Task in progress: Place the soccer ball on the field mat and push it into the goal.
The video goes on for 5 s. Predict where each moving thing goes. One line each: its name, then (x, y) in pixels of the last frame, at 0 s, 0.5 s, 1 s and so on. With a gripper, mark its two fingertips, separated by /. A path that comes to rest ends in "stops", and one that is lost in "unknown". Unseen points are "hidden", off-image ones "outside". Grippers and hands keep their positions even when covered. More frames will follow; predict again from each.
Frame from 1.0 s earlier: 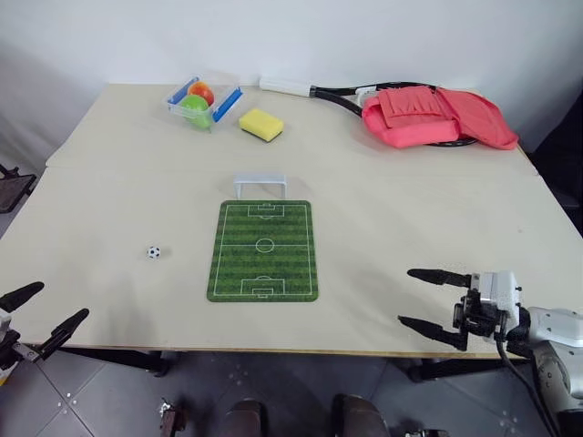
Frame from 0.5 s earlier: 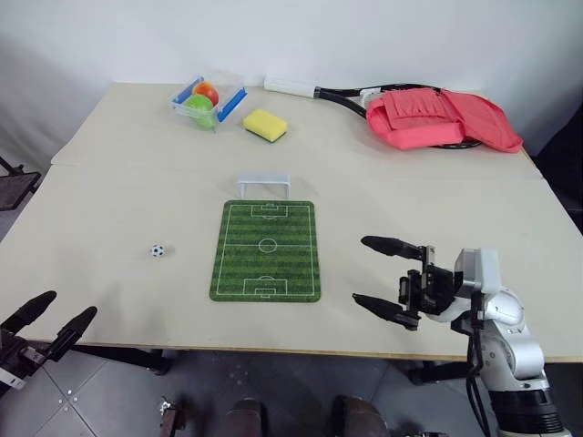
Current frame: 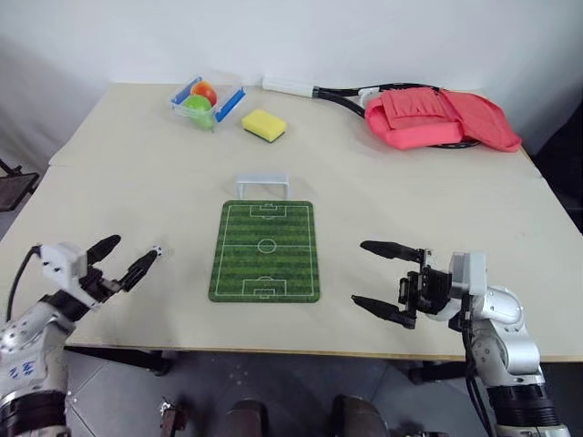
small soccer ball: (156, 251) (151, 252) (210, 239) (275, 289) (270, 286) (269, 285) (269, 285) (269, 285) (269, 285) hidden (257, 218)
left gripper: (120, 237)/(157, 251) (149, 245)/(166, 251) (214, 232)/(220, 245) (283, 281)/(285, 297) (278, 279)/(281, 294) (278, 269)/(281, 296) (255, 277)/(259, 302) (242, 307)/(245, 319) (274, 295)/(276, 301) (275, 241)/(277, 246) (271, 198)/(274, 202)
right gripper: (360, 244)/(352, 297) (363, 251)/(352, 303) (378, 249)/(369, 301) (413, 269)/(408, 320) (412, 282)/(406, 333) (409, 282)/(404, 334) (409, 278)/(403, 329) (409, 272)/(403, 323) (408, 276)/(402, 328) (407, 276)/(396, 327) (406, 271)/(392, 320)

